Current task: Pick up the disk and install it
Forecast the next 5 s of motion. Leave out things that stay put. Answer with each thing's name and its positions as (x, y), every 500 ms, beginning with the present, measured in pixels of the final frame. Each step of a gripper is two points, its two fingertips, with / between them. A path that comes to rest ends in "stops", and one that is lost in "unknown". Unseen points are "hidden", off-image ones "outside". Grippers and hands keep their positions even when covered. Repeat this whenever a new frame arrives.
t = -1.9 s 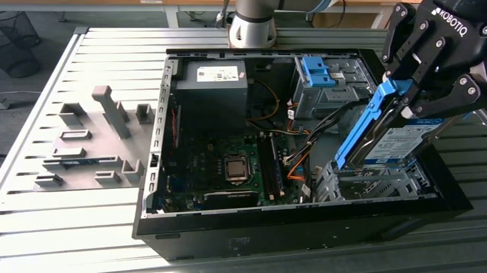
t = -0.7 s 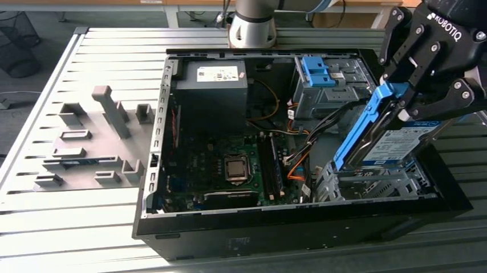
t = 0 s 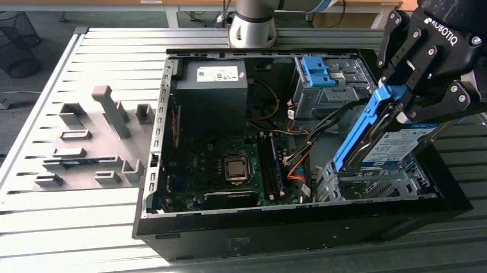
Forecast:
hard disk in blue caddy: (394, 133) (394, 134) (393, 134) (393, 135) (392, 136) (392, 136) (382, 150) (369, 166) (356, 183) stops
black Robotiq gripper: (390, 130)/(384, 115) (389, 131)/(383, 116) (388, 132)/(382, 117) (387, 133)/(381, 119) (386, 134)/(380, 120) (385, 135)/(379, 120) (383, 137)/(375, 121) (380, 140)/(371, 123) (377, 143)/(366, 124) (373, 144)/(365, 128) (370, 146)/(363, 133)

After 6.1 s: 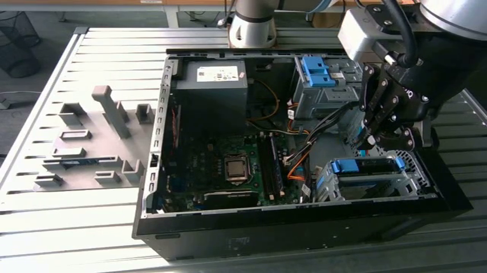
black Robotiq gripper: (362, 149)/(360, 144) (362, 149)/(360, 144) (362, 149)/(360, 144) (367, 149)/(364, 144) (376, 149)/(373, 144) (389, 149)/(386, 144) stops

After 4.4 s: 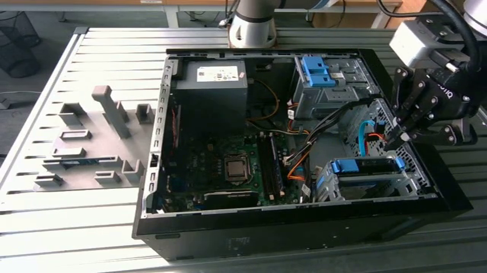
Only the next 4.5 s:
black Robotiq gripper: (391, 149)/(388, 143) (392, 150)/(388, 144) (392, 150)/(389, 145) (392, 151)/(388, 146) (390, 152)/(387, 146) (389, 151)/(386, 146) (388, 151)/(384, 145) (385, 150)/(382, 145) (383, 151)/(379, 146) (380, 152)/(377, 147)

